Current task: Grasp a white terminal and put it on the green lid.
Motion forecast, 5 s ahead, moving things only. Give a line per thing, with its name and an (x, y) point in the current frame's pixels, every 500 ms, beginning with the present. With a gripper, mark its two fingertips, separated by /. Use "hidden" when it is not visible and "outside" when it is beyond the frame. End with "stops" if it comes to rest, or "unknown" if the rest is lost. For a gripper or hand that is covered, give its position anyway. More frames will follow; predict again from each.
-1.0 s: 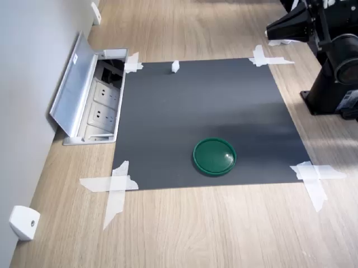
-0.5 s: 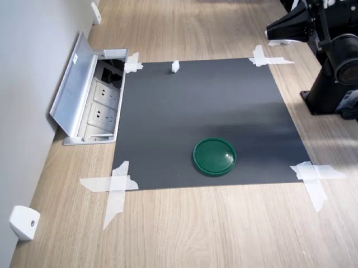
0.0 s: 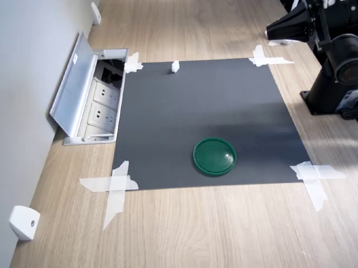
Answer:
white terminal: (176, 66) (176, 66) (176, 66) (176, 66) (176, 66) (176, 66) (176, 66) (176, 67) (176, 67) (177, 67) (190, 82)
black robot gripper: (267, 29)/(268, 36) (264, 33)/(266, 40) (253, 40)/(256, 46) (231, 16)/(237, 21) (207, 5)/(215, 10) (190, 18)/(205, 27) (171, 29)/(189, 39) (170, 49)/(188, 57) (172, 57)/(185, 63) (174, 65)/(181, 70) (187, 83)/(193, 86)

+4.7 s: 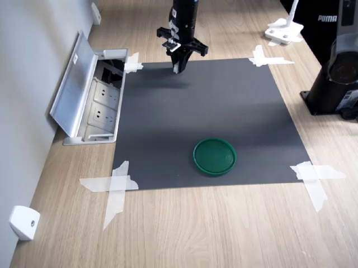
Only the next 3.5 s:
white terminal: (177, 68) (199, 91) (221, 115) (223, 134) (215, 147) stops
black robot gripper: (175, 69)/(180, 72) (195, 93)/(202, 96) (216, 118)/(224, 120) (219, 137)/(227, 139) (209, 148)/(221, 152) (204, 99)/(226, 108) (207, 33)/(221, 47) outside

